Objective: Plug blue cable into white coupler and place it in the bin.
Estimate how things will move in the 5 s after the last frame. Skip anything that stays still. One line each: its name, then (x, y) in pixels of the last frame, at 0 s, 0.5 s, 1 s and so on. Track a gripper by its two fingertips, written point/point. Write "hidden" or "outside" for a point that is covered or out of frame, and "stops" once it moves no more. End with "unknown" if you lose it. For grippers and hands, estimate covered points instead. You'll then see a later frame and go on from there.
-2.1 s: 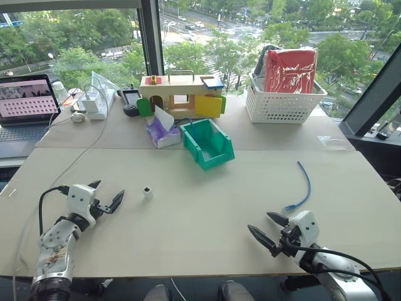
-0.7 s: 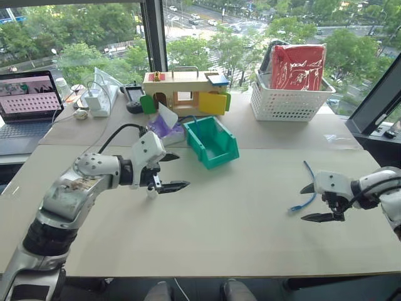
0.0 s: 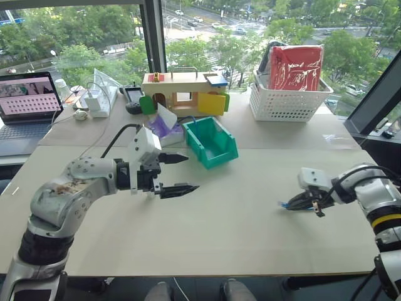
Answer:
blue cable: (307, 199) (249, 194) (250, 194) (253, 194) (253, 194) (254, 194) (260, 193) (267, 192) (267, 194) (268, 193) (260, 189)
left gripper: (189, 158)/(200, 186) (201, 174)/(204, 205) (208, 186)/(211, 215) (214, 199)/(217, 227) (220, 198)/(223, 222) (224, 197)/(227, 212) (231, 200)/(233, 204) (244, 201)/(245, 205) (243, 205)/(244, 209) (244, 204)/(245, 208) (189, 185)/(200, 193)
right gripper: (286, 204)/(286, 208) (226, 204)/(224, 208) (242, 196)/(239, 207) (263, 187)/(257, 208) (273, 187)/(264, 210) (277, 187)/(266, 209) (269, 190)/(261, 206) (253, 197)/(252, 201) (245, 190)/(250, 202) (249, 199)/(251, 203) (244, 194)/(246, 198)

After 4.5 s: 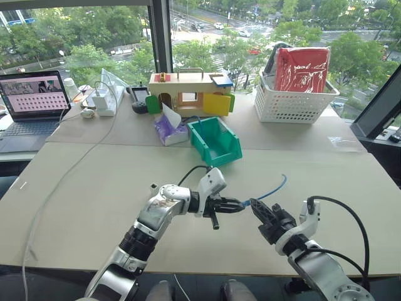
blue cable: (268, 193) (260, 189) (253, 185) (254, 184) (258, 184) (268, 179) (273, 166) (261, 176) (260, 178) (260, 182) (261, 186)
white coupler: (153, 191) (153, 191) (153, 191) (154, 191) (156, 189) (176, 182) (231, 198) (235, 200) (235, 202) stops
left gripper: (244, 204)/(245, 208) (189, 185)/(200, 193) (135, 166)/(154, 178) (133, 173)/(152, 184) (150, 182)/(163, 190) (177, 180)/(181, 184) (232, 197)/(234, 203) (236, 200)/(238, 205) (237, 202)/(239, 207) stops
right gripper: (249, 199)/(251, 203) (244, 194)/(246, 198) (239, 190)/(241, 194) (240, 188)/(242, 193) (243, 187)/(244, 192) (252, 183)/(253, 188) (254, 175)/(252, 179) (246, 185)/(244, 189) (245, 187)/(244, 191) (246, 191)/(245, 195) (247, 194)/(246, 198)

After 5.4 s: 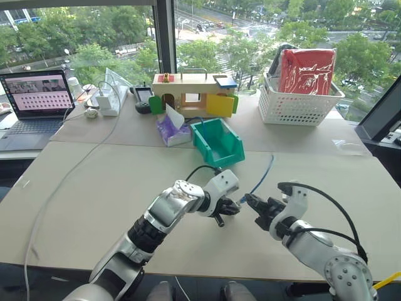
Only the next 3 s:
blue cable: (259, 182) (256, 181) (256, 184) (252, 185) (250, 166) (243, 120) (234, 99)
white coupler: (237, 206) (239, 209) (241, 211) (237, 213) (236, 196) (232, 152) (226, 133)
left gripper: (239, 206)/(240, 211) (240, 209)/(242, 213) (242, 211)/(244, 216) (240, 212)/(247, 218) (232, 200)/(246, 214) (216, 179)/(233, 194) (207, 170)/(225, 186)
right gripper: (246, 194)/(245, 198) (244, 196)/(242, 199) (246, 198)/(244, 201) (242, 199)/(240, 202) (242, 182)/(240, 185) (237, 137)/(235, 140) (230, 119)/(228, 122)

